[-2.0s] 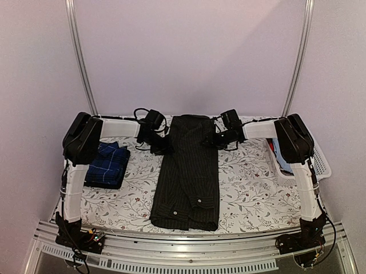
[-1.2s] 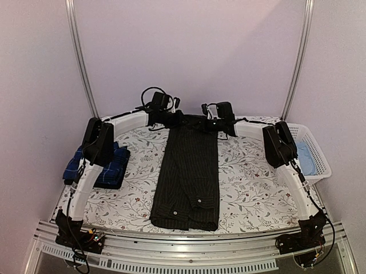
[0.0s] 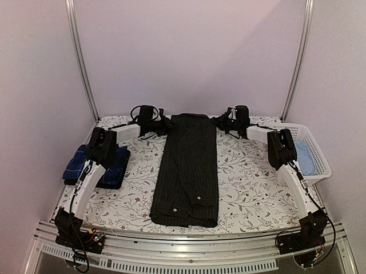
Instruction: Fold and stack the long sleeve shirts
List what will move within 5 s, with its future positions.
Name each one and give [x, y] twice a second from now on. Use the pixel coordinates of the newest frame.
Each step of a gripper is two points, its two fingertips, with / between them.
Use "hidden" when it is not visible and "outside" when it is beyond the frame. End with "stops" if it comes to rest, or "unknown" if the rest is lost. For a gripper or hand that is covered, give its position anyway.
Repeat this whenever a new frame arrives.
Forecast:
robot's left gripper: [175, 127]/[177, 125] [172, 111]/[175, 108] [161, 129]/[166, 125] [152, 163]/[157, 160] [152, 176]/[158, 173] [154, 175]/[160, 173] [155, 176]/[160, 173] [154, 182]/[160, 179] [154, 186]/[161, 183] [158, 197]/[164, 194] [163, 202]/[169, 199]
robot's right gripper: [212, 120]/[212, 121] [213, 120]/[215, 123] [215, 114]/[219, 119] [197, 163]/[202, 166] [198, 180]/[203, 182] [203, 174]/[208, 175] [210, 184]/[215, 186] [216, 208]/[222, 209] [222, 188]/[229, 190] [221, 196]/[228, 198] [219, 196]/[226, 199]

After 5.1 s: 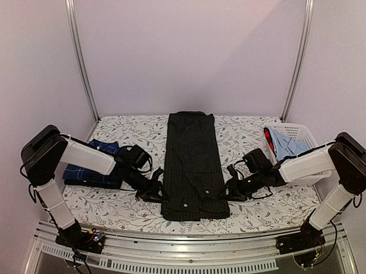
black pinstriped shirt: [193, 169] [193, 169] [193, 167] [192, 153] [192, 154] [192, 156] stops
robot's left gripper: [164, 202]/[169, 200] [169, 200]/[169, 200] [168, 192]/[168, 192] [171, 157]/[171, 157] [172, 155]/[172, 155] [168, 168]/[168, 168] [168, 159]/[168, 159] [168, 153]/[174, 147] [160, 152]/[169, 147] [167, 156]/[173, 154] [176, 144]/[176, 144]
robot's right gripper: [219, 196]/[225, 199] [221, 197]/[222, 198] [219, 189]/[219, 189] [211, 158]/[211, 158] [208, 155]/[208, 155] [208, 170]/[208, 170] [213, 169]/[213, 169] [212, 157]/[220, 162] [213, 157]/[225, 159] [214, 163]/[220, 163] [221, 152]/[222, 152]

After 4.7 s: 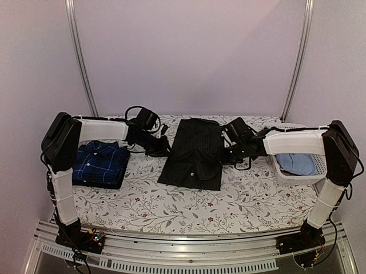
robot's left gripper: [170, 155]/[173, 154] [177, 139]/[179, 139] [164, 154]/[172, 152] [168, 160]/[177, 160] [176, 151]/[177, 150] [173, 146]/[180, 144] [161, 154]/[170, 151] [166, 173]/[174, 171] [171, 173]/[177, 171] [175, 168]/[176, 168] [169, 179]/[181, 179]
robot's right gripper: [216, 160]/[219, 160] [222, 152]/[226, 152] [218, 149]/[228, 151] [219, 165]/[229, 166] [218, 164]/[221, 164] [216, 148]/[217, 148] [212, 144]/[222, 145] [200, 153]/[210, 152] [203, 156]/[212, 155] [209, 164]/[218, 163] [213, 170]/[223, 168]

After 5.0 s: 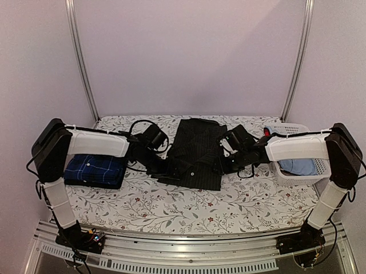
robot's left gripper: [169, 178]/[180, 178] [171, 173]/[177, 174] [178, 158]/[179, 158] [180, 149]/[181, 149] [182, 145]/[185, 146] [192, 143]/[196, 145] [192, 136]/[206, 139] [162, 140]/[173, 139] [158, 168]/[169, 167] [167, 190]/[169, 190] [163, 168]/[170, 167]
robot's right gripper: [213, 170]/[223, 168] [214, 171]/[224, 169] [213, 170]/[221, 169] [205, 157]/[215, 157] [197, 157]/[208, 157] [208, 152]/[220, 154] [208, 142]/[218, 144] [213, 146]/[222, 148] [214, 157]/[222, 159] [218, 160]/[224, 160] [218, 153]/[226, 154]

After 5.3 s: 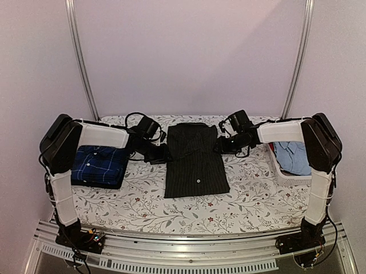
robot's left gripper: [166, 162]/[173, 161] [172, 160]/[175, 159] [170, 158]/[171, 157] [169, 154]/[172, 153] [160, 151]/[166, 150] [153, 151]/[160, 149] [153, 164]/[160, 162] [153, 171]/[159, 169] [152, 178]/[158, 176] [152, 183]/[159, 181] [157, 184]/[163, 182]
robot's right gripper: [213, 150]/[221, 151] [214, 156]/[219, 156] [219, 153]/[220, 153] [216, 152]/[224, 151] [195, 150]/[201, 149] [189, 156]/[197, 155] [203, 150]/[210, 150] [210, 154]/[218, 154] [218, 160]/[228, 160] [221, 180]/[228, 180] [219, 184]/[225, 184]

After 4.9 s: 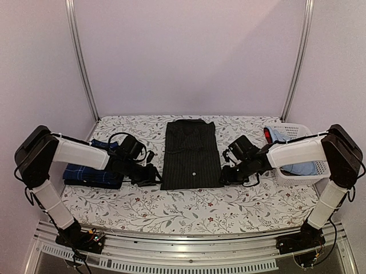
black pinstriped shirt: [191, 156] [191, 156] [191, 156] [191, 156] [191, 156] [192, 160] [192, 159] [194, 157] [195, 162] [194, 163] [193, 165]
robot's left gripper: [156, 184]/[163, 182] [158, 186]/[165, 185] [160, 187]/[166, 185] [161, 188]/[167, 187] [163, 189]/[166, 188] [163, 189]/[163, 189] [163, 162]/[163, 162] [171, 145]/[171, 145] [167, 163]/[167, 163] [164, 151]/[164, 151] [167, 148]/[167, 148]
robot's right gripper: [219, 183]/[225, 182] [219, 187]/[225, 186] [220, 186]/[224, 186] [220, 187]/[224, 186] [221, 187]/[223, 187] [222, 189]/[222, 189] [222, 158]/[222, 158] [218, 141]/[218, 141] [218, 164]/[218, 164] [222, 150]/[222, 150] [220, 150]/[220, 150]

